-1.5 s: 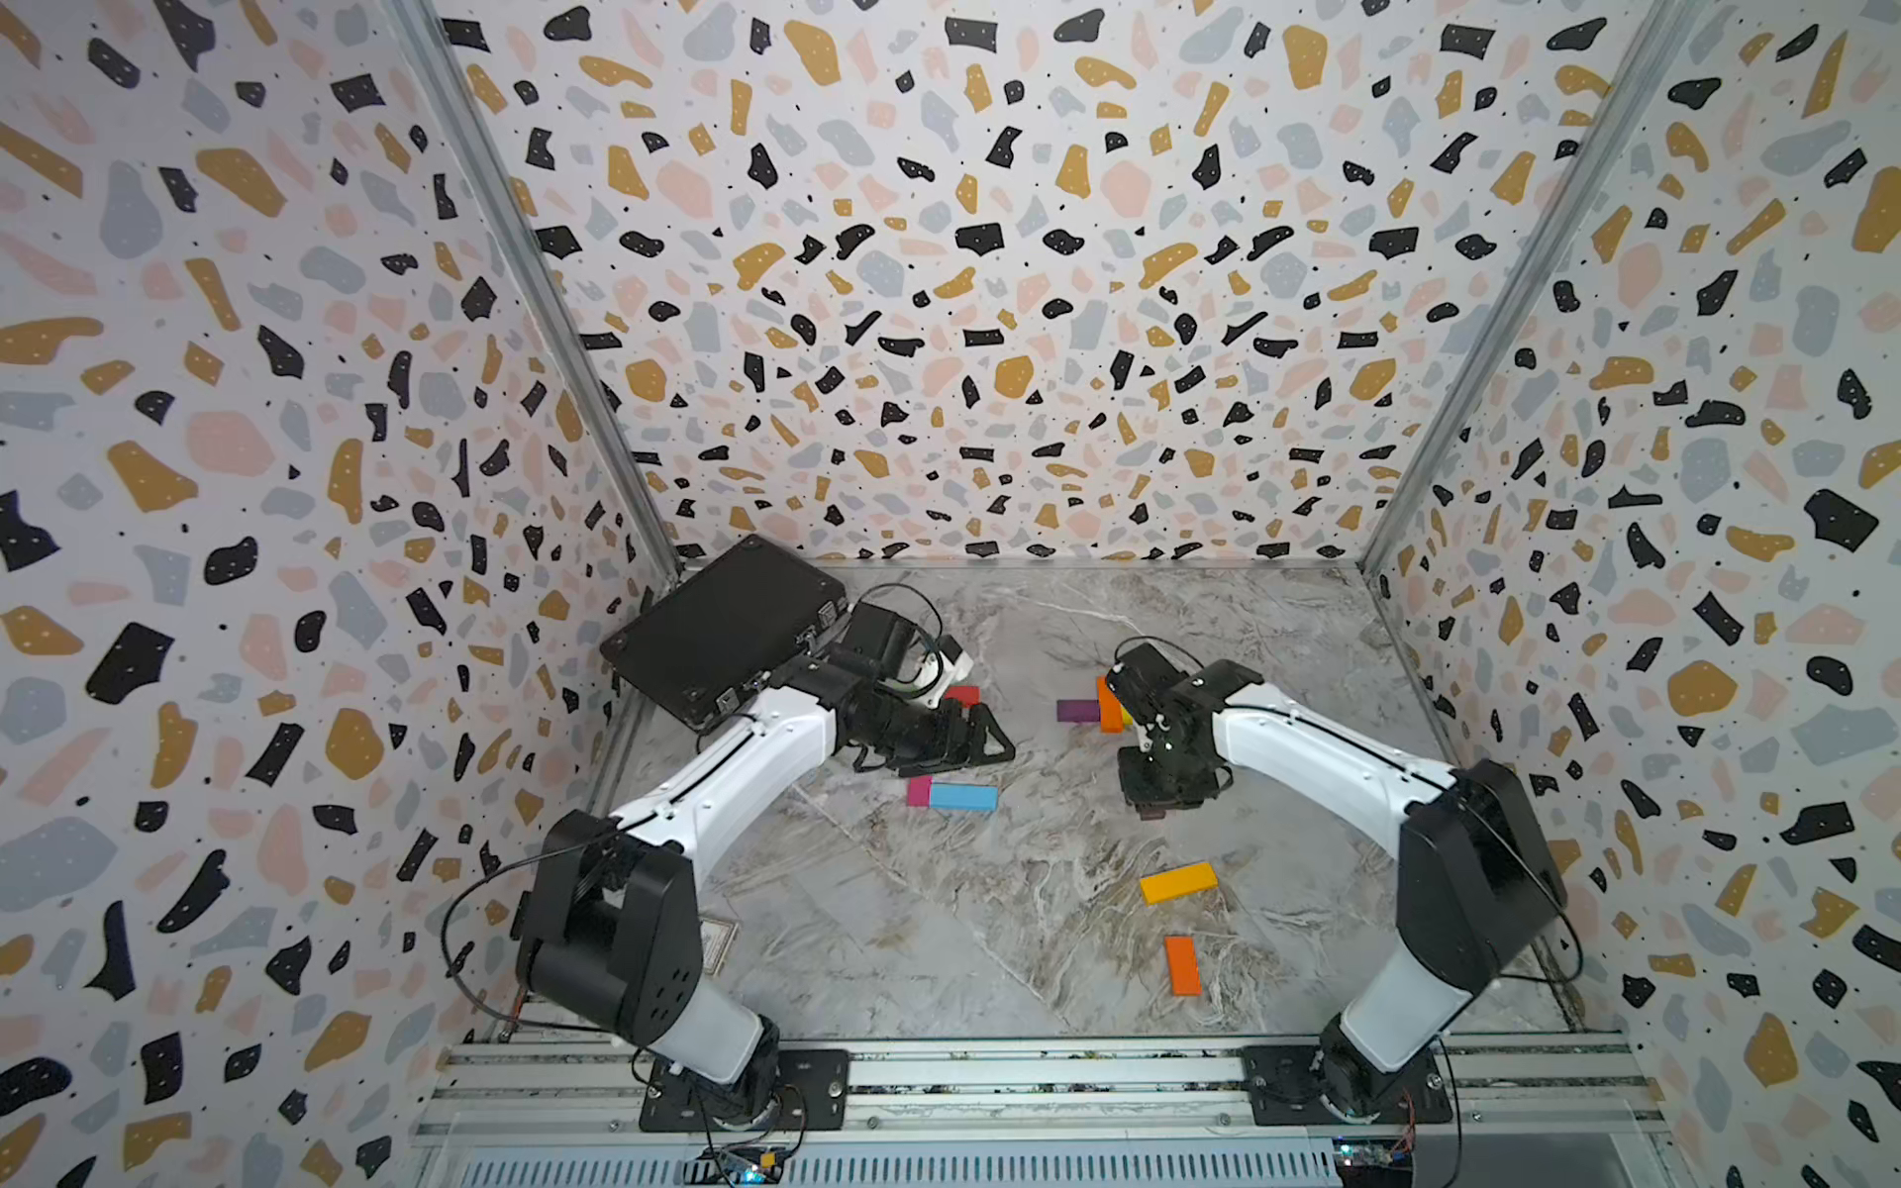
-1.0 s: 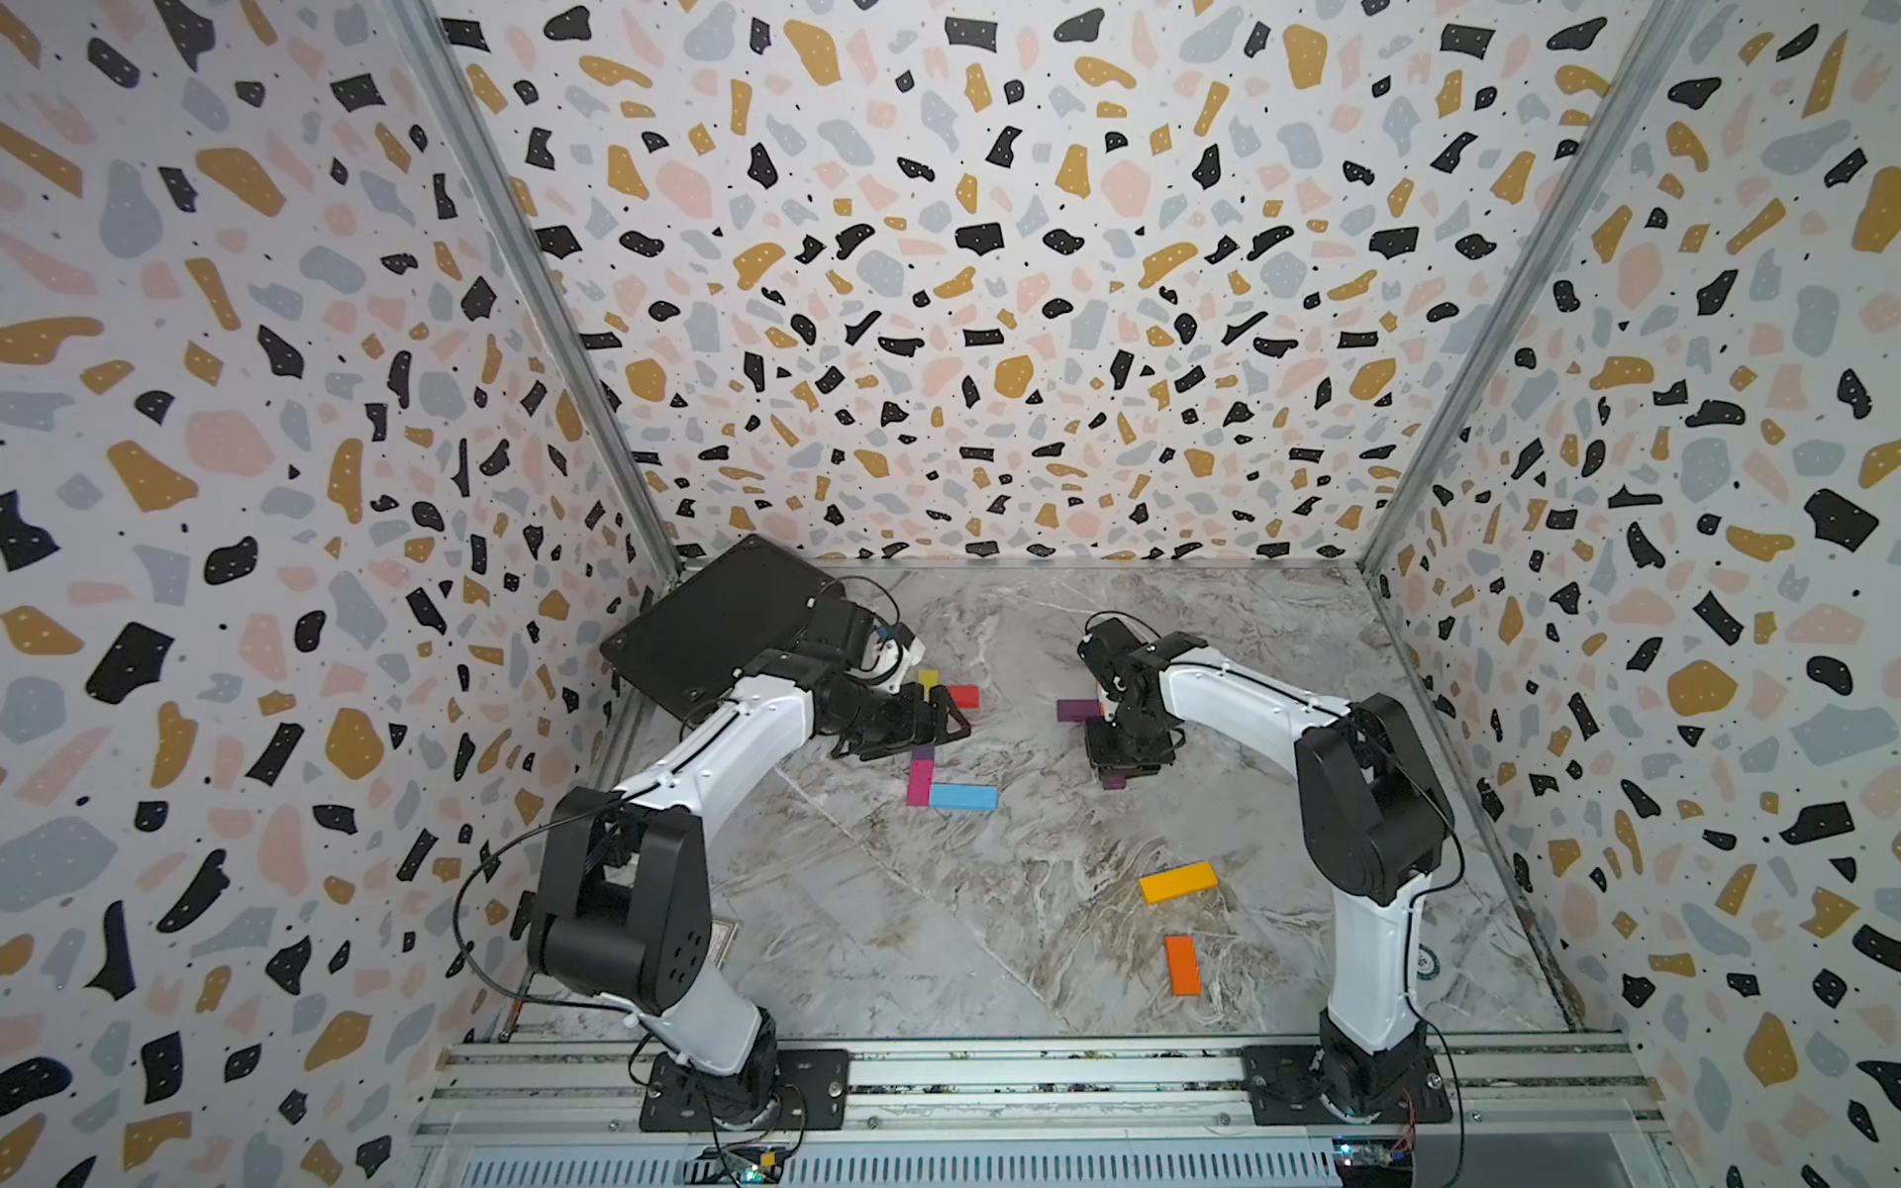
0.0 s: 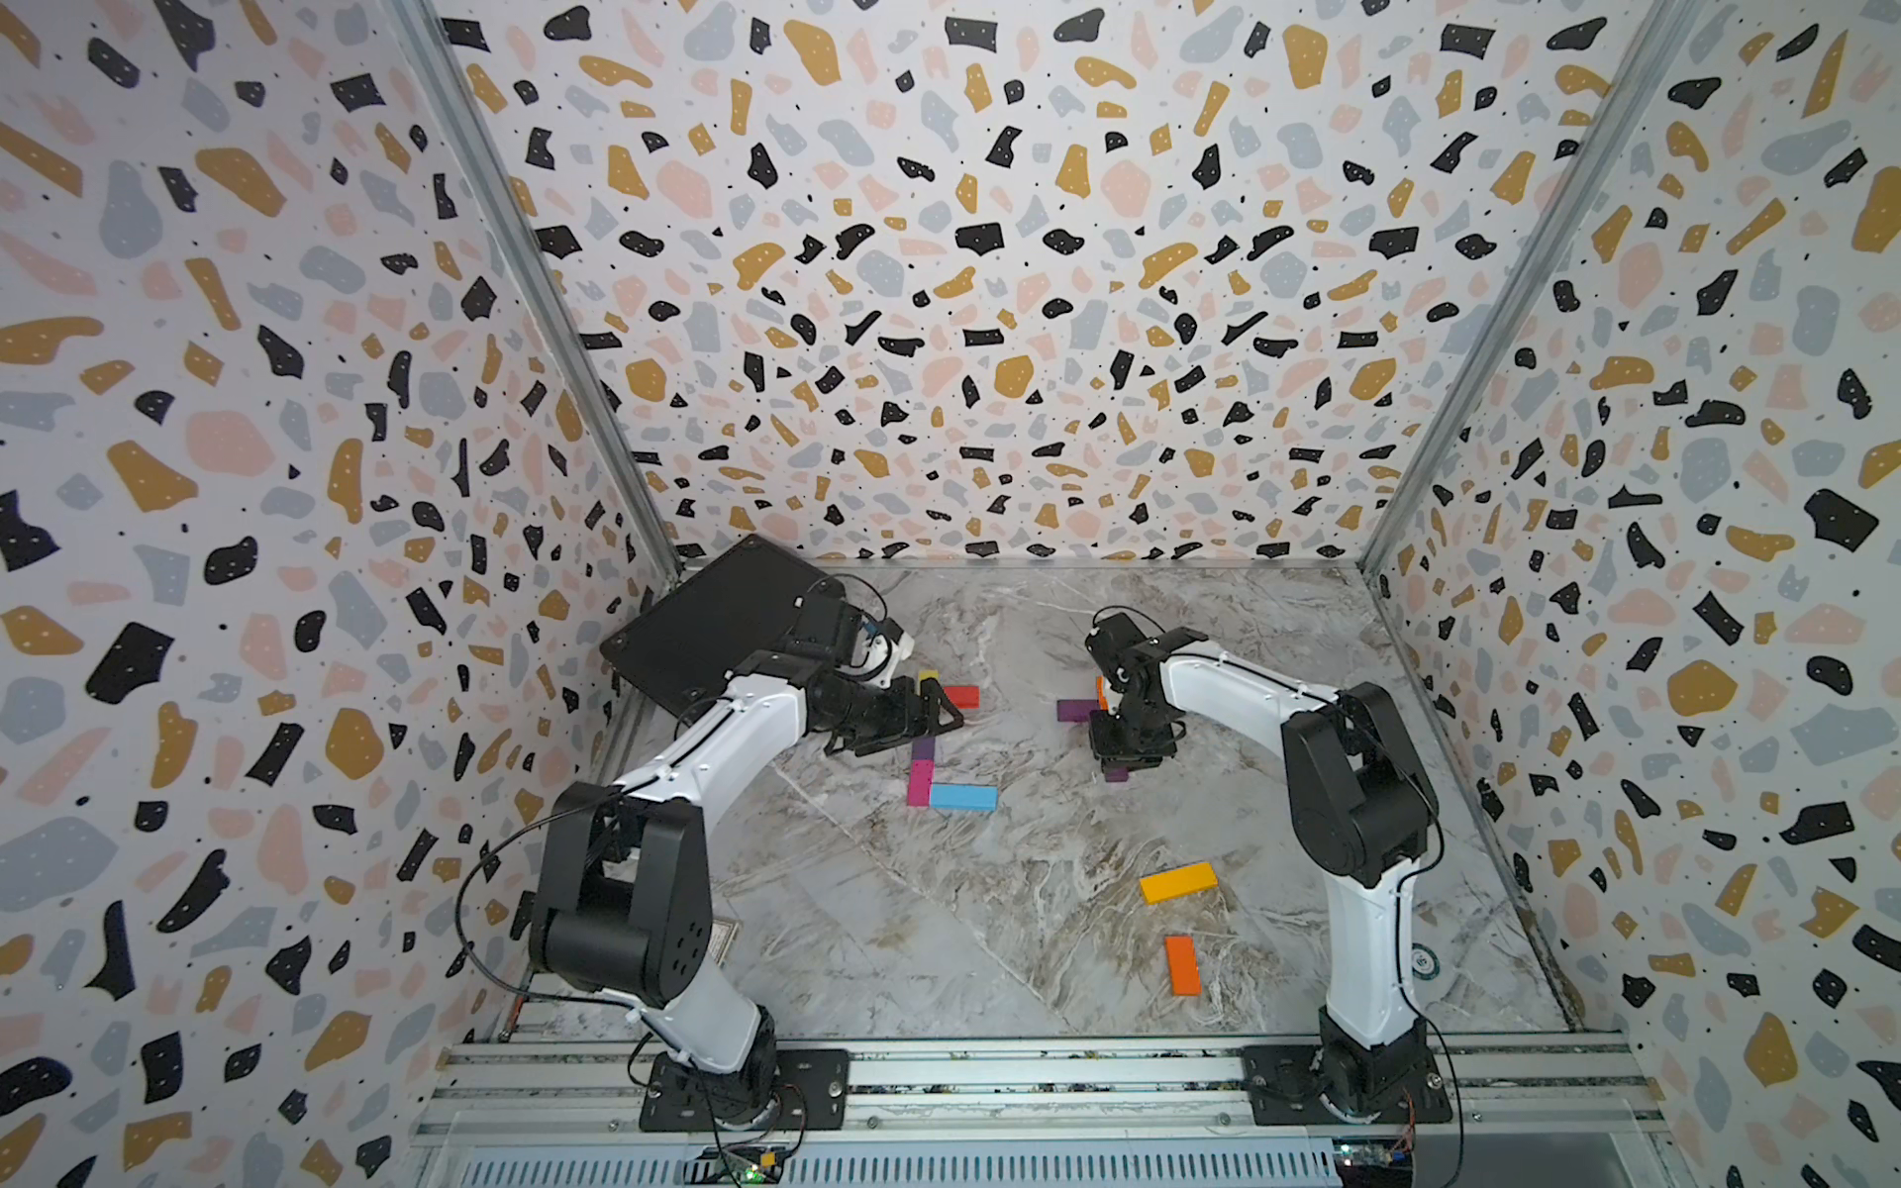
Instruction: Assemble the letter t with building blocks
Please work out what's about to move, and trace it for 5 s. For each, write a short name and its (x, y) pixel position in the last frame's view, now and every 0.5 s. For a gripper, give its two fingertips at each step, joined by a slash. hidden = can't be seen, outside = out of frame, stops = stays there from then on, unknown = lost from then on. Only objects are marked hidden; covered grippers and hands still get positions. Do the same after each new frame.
left gripper: (950, 734)/(965, 719) (952, 734)/(966, 719) (953, 734)/(967, 719) (954, 734)/(968, 719) (954, 734)/(968, 719) (954, 734)/(968, 719) (956, 734)/(971, 719) (968, 746)/(984, 733) (999, 766)/(1016, 752) (1027, 759)/(1042, 747) (1040, 754)/(1056, 742)
right gripper: (1099, 760)/(1135, 760) (1099, 757)/(1135, 757) (1099, 754)/(1135, 754) (1099, 751)/(1135, 751) (1099, 751)/(1135, 751) (1099, 748)/(1135, 748) (1096, 748)/(1138, 748) (1123, 749)/(1156, 754) (1145, 767)/(1167, 776) (1139, 756)/(1160, 766) (1131, 751)/(1152, 763)

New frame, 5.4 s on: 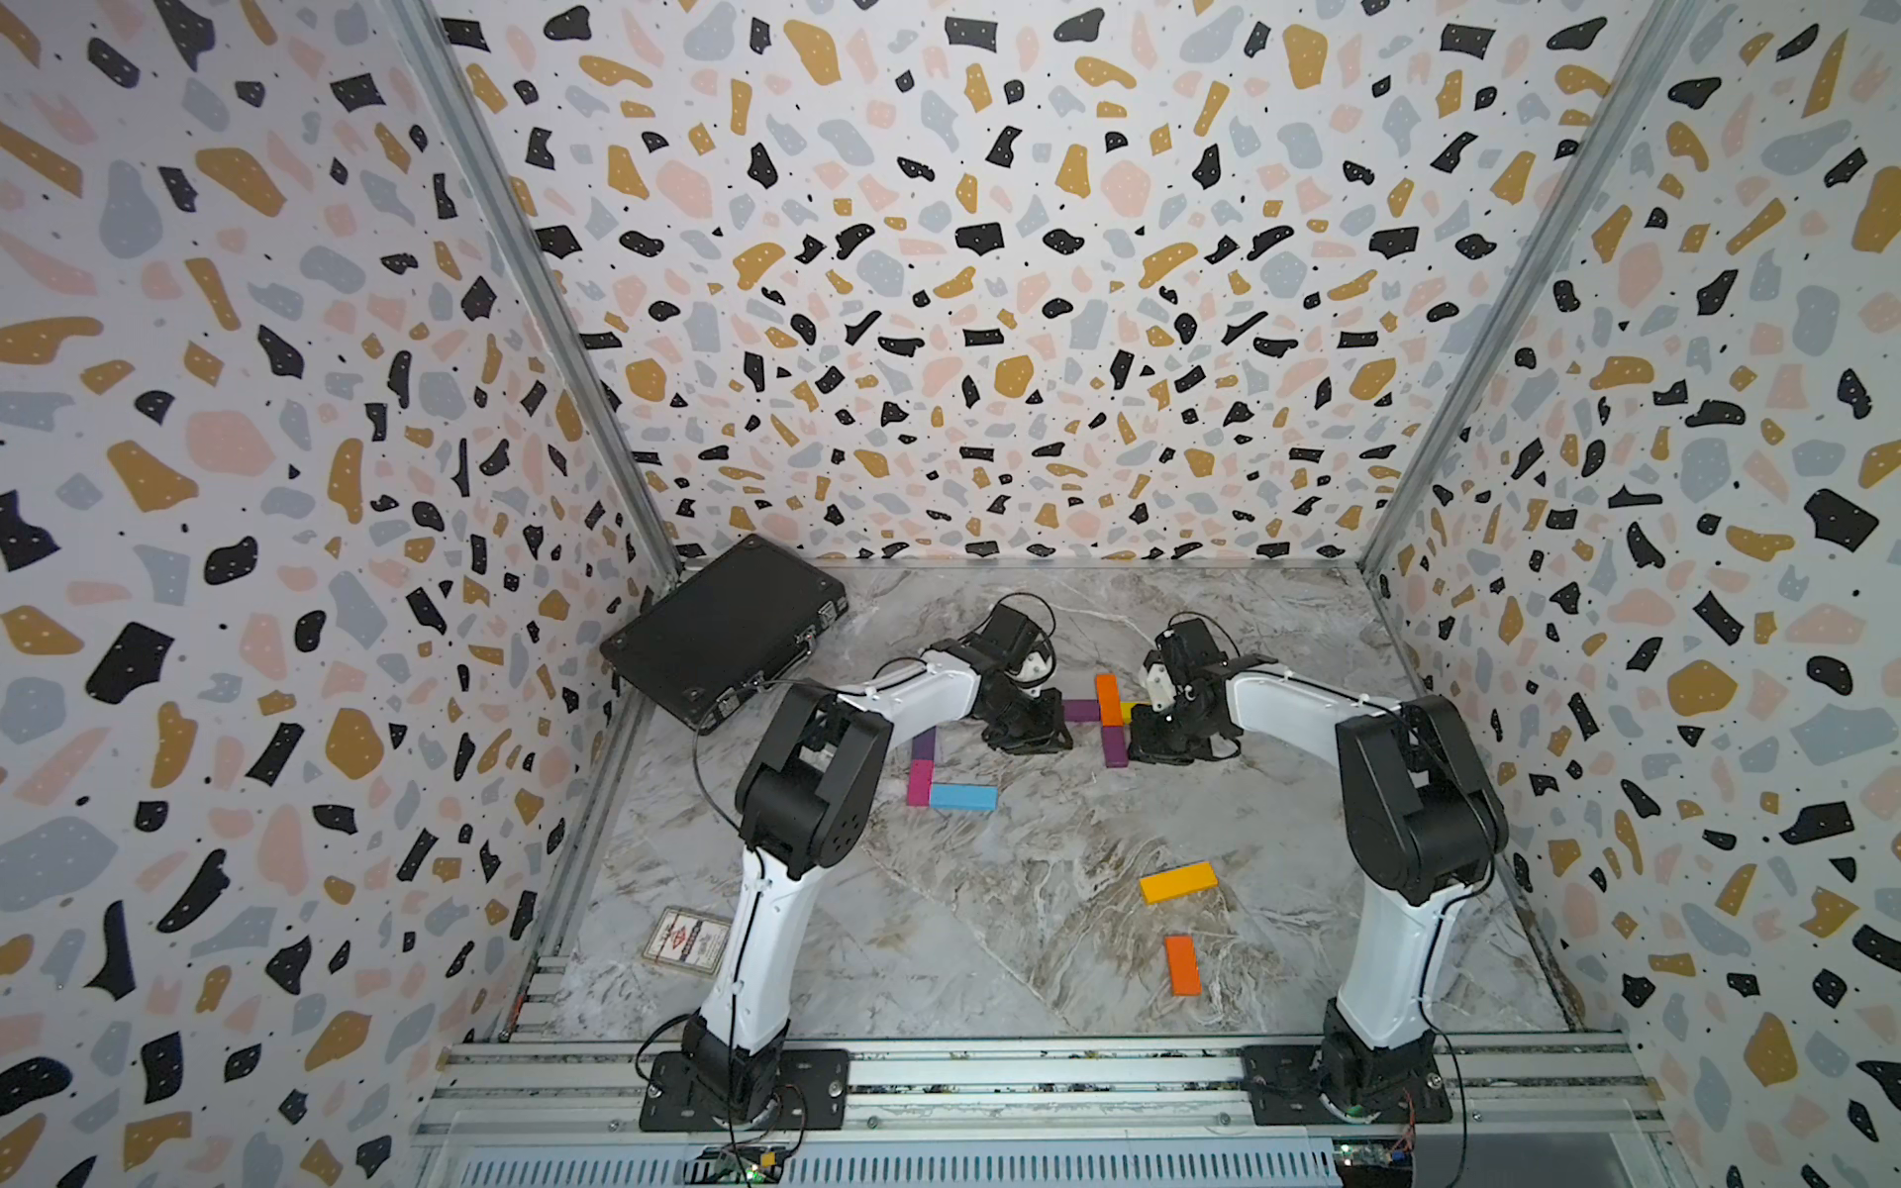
orange block: (1182, 962) (1182, 962) (1182, 962) (1182, 962) (1182, 962) (1182, 962) (1183, 963) (1184, 959) (1161, 859) (1136, 805) (1118, 798)
left gripper: (1054, 754)/(1072, 742) (1036, 806)/(1055, 795) (1018, 857)/(1038, 848) (1004, 903)/(1026, 890) (1001, 917)/(1025, 902) (1001, 918)/(1025, 903) (1001, 918)/(1025, 903) (1002, 911)/(1025, 897) (1014, 816)/(1036, 804) (1003, 757)/(1025, 745) (990, 742)/(1013, 731)
right gripper: (1129, 751)/(1150, 763) (1149, 814)/(1171, 827) (1170, 877)/(1193, 891) (1185, 944)/(1214, 959) (1173, 972)/(1213, 979) (1163, 973)/(1206, 975) (1162, 971)/(1203, 971) (1163, 964)/(1202, 964) (1145, 859)/(1181, 859) (1120, 801)/(1157, 801) (1103, 790)/(1139, 790)

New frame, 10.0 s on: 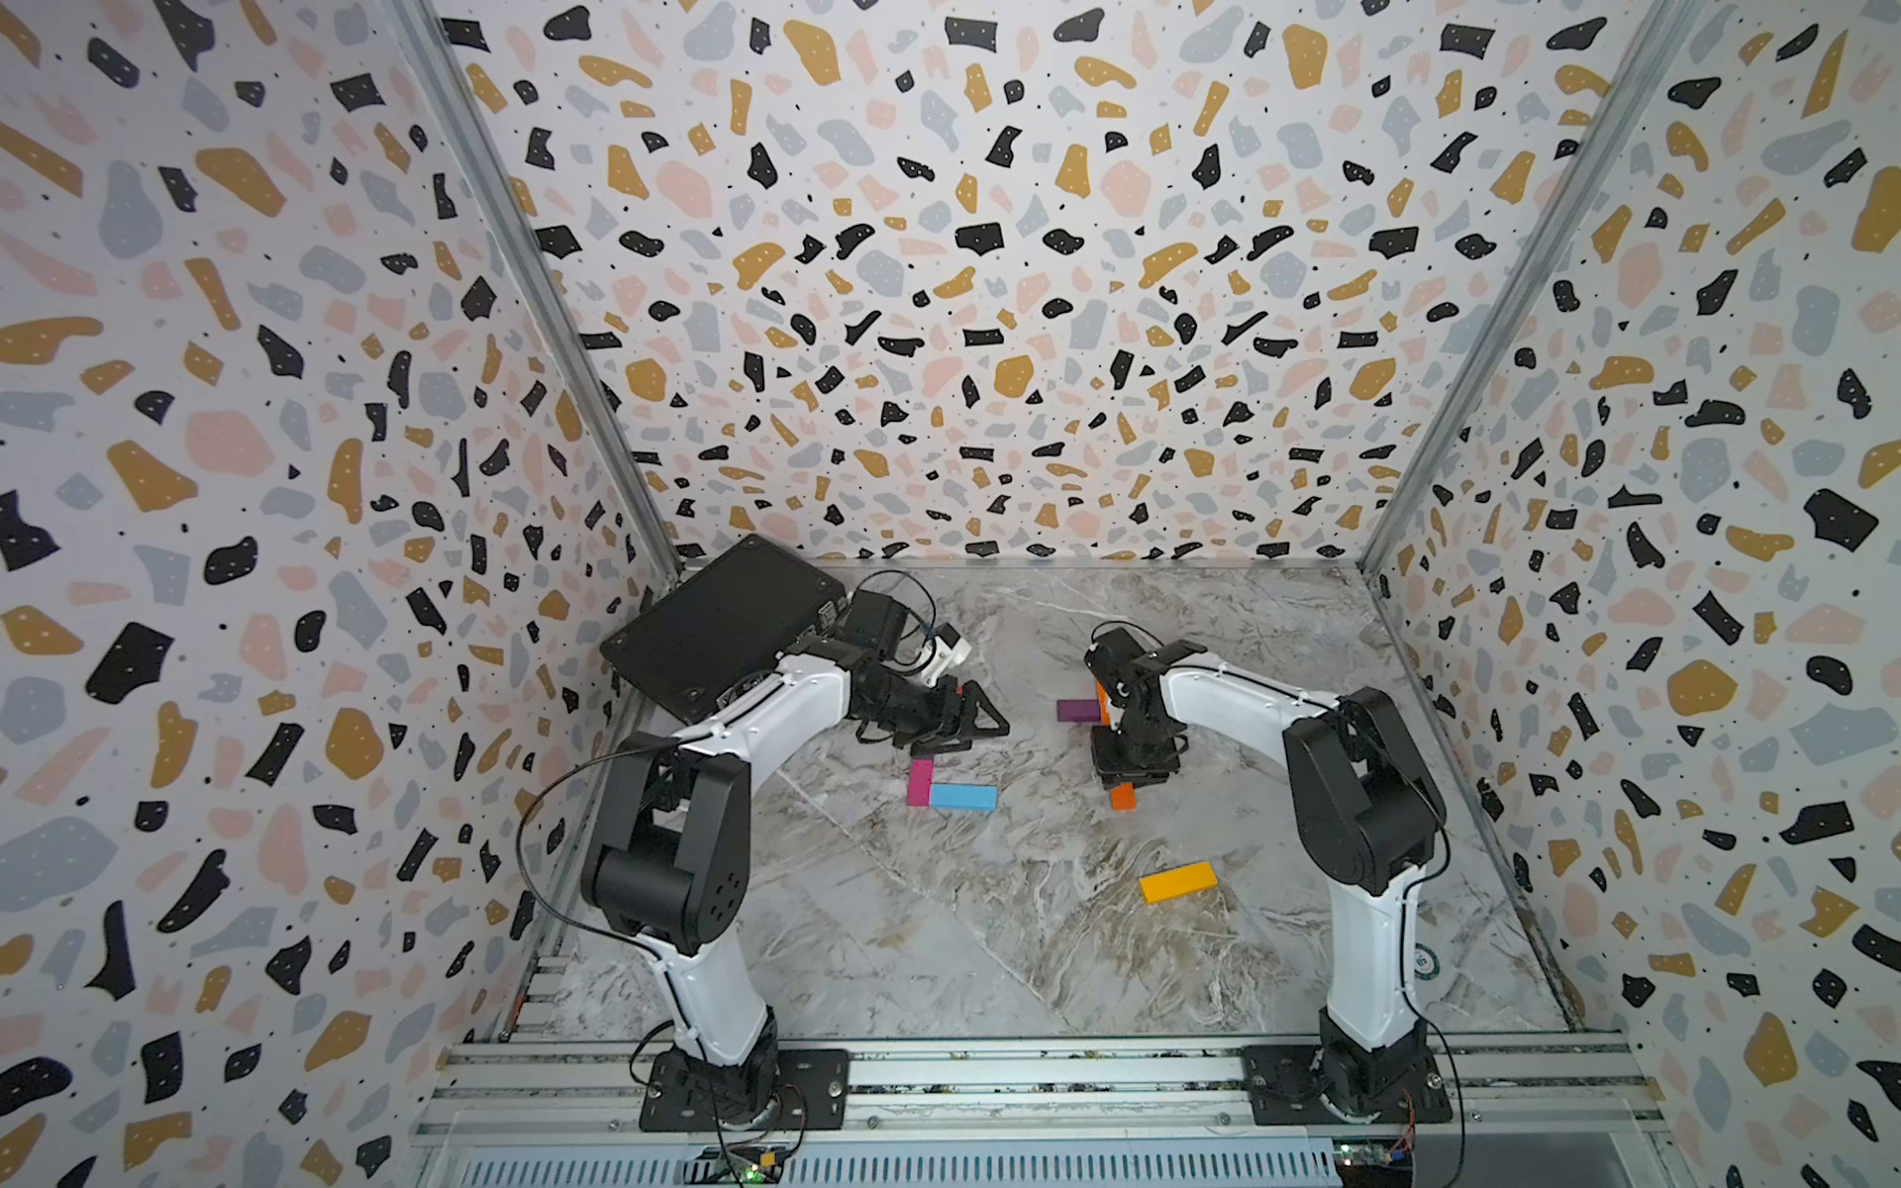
amber yellow block: (1179, 882) (1179, 882) (1179, 882) (1179, 882) (1179, 882) (1179, 882) (1179, 882) (1179, 882) (1186, 879) (1196, 871) (1189, 823)
left gripper: (986, 740)/(1010, 728) (986, 740)/(1010, 728) (986, 740)/(1010, 728) (998, 744)/(1019, 732) (1060, 828)/(1085, 814) (1107, 893)/(1132, 876) (1152, 901)/(1162, 874) (1173, 900)/(1170, 868) (1180, 898)/(1174, 864) (1190, 891)/(1184, 856) (1174, 841)/(1174, 808)
right gripper: (1102, 778)/(1141, 778) (1102, 778)/(1141, 778) (1102, 776)/(1143, 776) (1123, 766)/(1146, 780) (1172, 837)/(1190, 870) (1203, 904)/(1234, 951) (1204, 925)/(1247, 980) (1208, 922)/(1255, 985) (1227, 906)/(1276, 977) (1255, 889)/(1300, 966) (1256, 874)/(1298, 949)

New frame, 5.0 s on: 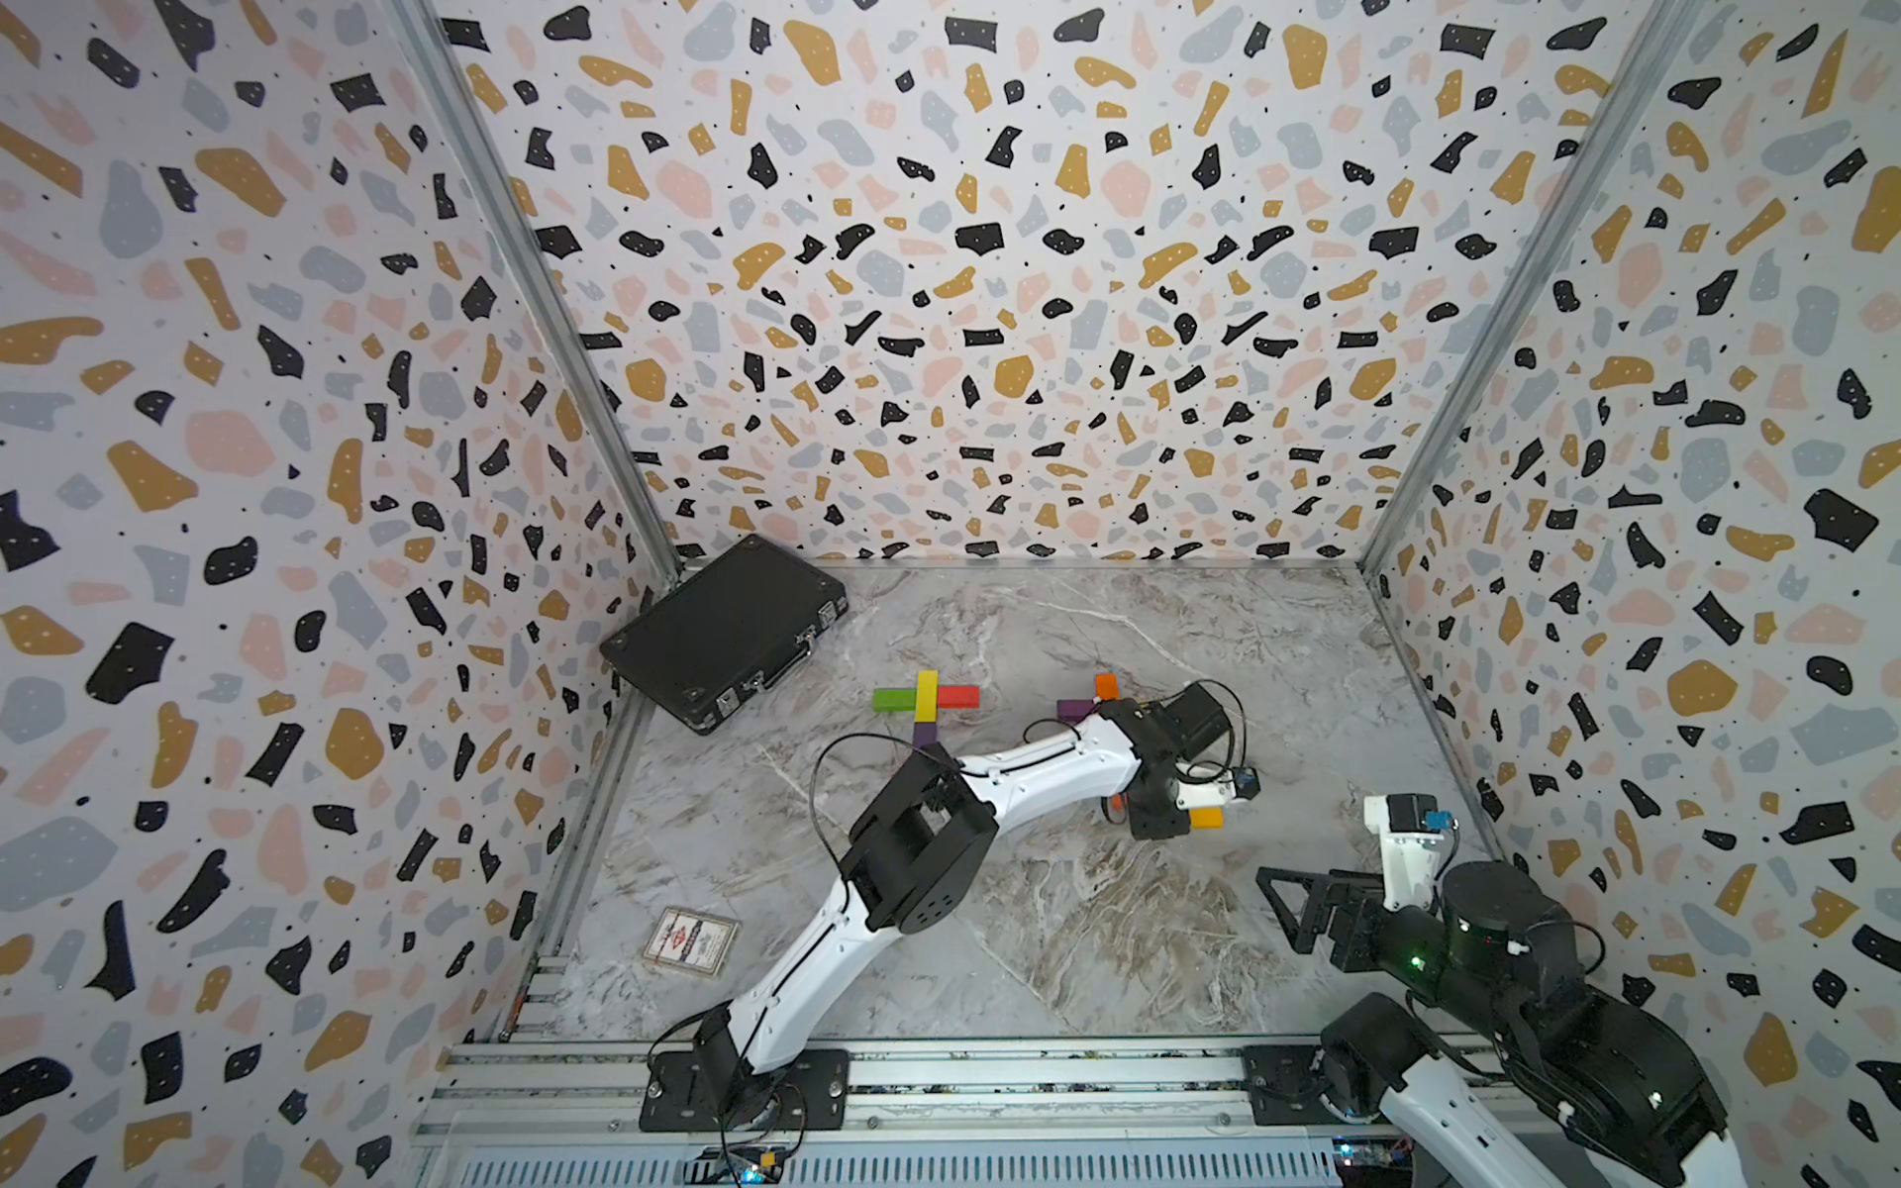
left gripper: (1173, 838)/(1173, 805) (1170, 823)/(1170, 790) (1167, 817)/(1167, 784) (1089, 791)/(1106, 766) (1033, 787)/(1060, 770) (1018, 801)/(1044, 789) stops
right gripper: (1256, 873)/(1298, 947) (1242, 852)/(1280, 927) (1236, 849)/(1274, 921) (1197, 792)/(1239, 854) (1179, 773)/(1223, 816) (1184, 793)/(1213, 821) (1176, 787)/(1179, 822) (1174, 785)/(1177, 818) stops

